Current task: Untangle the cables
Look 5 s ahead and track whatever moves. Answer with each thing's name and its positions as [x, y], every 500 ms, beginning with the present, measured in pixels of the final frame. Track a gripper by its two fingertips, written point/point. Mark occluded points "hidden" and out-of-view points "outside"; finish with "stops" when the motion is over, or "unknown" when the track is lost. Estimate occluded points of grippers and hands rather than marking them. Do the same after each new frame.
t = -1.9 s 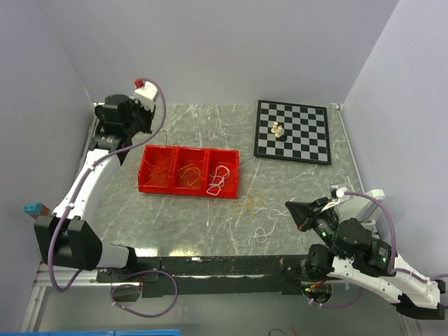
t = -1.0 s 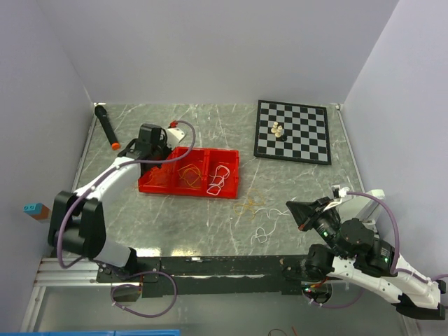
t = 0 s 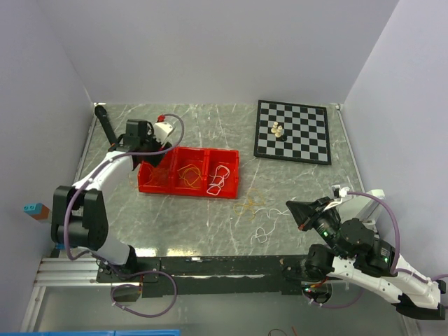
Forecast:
robot's left gripper: [146, 146]/[160, 158] [151, 136]/[165, 148] [159, 163]/[165, 169] [159, 165]/[164, 172] [160, 168]/[161, 169] [161, 172]/[161, 172] [159, 176]/[159, 176] [154, 152]/[162, 163] [120, 154]/[131, 163] [119, 166]/[128, 173] [127, 168]/[132, 172]

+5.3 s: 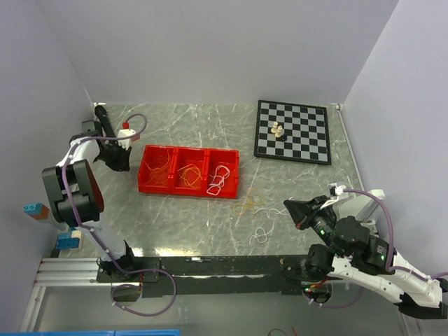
white cable: [266, 225] [266, 225] [266, 225] [266, 225] [266, 225] [265, 225] [265, 225] [267, 224] [270, 225] [273, 225] [278, 223]
robot's left gripper: [130, 168]/[130, 169] [139, 150]/[139, 151] [155, 153]/[155, 153] [160, 155]/[160, 155] [155, 159]/[159, 165] [147, 146]/[156, 158] [156, 144]/[163, 155] [232, 183]/[232, 199] [246, 206]/[244, 221] [249, 211]/[249, 211] [255, 190]/[255, 190]
robot's right gripper: [284, 200]/[284, 200] [284, 200]/[284, 200] [284, 200]/[284, 200] [284, 200]/[284, 200] [283, 200]/[283, 200] [283, 200]/[283, 200] [282, 200]/[282, 200] [286, 199]/[286, 199] [293, 201]/[293, 201] [298, 202]/[298, 202] [304, 201]/[304, 201]

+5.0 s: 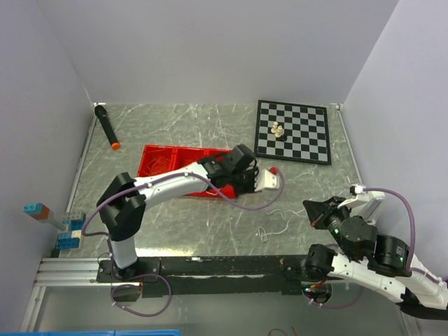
yellow cable: hidden [225, 161] [210, 163] [189, 167] [189, 173] [188, 169] stops
white cable: [278, 223] [277, 223] [272, 227] [264, 232] [263, 232] [257, 213] [228, 148] [227, 156] [226, 164] [225, 171] [224, 176]
robot's left gripper: [254, 192]/[254, 192] [255, 172]/[255, 172] [203, 135]/[203, 135] [195, 152]/[195, 152] [192, 169]/[194, 172] [179, 128]/[193, 145] [158, 106]/[177, 122] [140, 102]/[159, 111] [138, 102]/[157, 110] [135, 102]/[155, 109] [129, 101]/[149, 106]
robot's right gripper: [304, 201]/[304, 201] [305, 202]/[305, 202] [281, 200]/[281, 200] [272, 205]/[272, 205] [269, 210]/[269, 210] [258, 178]/[258, 178] [232, 120]/[232, 120] [224, 128]/[224, 128] [223, 130]/[223, 130] [223, 151]/[223, 151] [217, 164]/[217, 164]

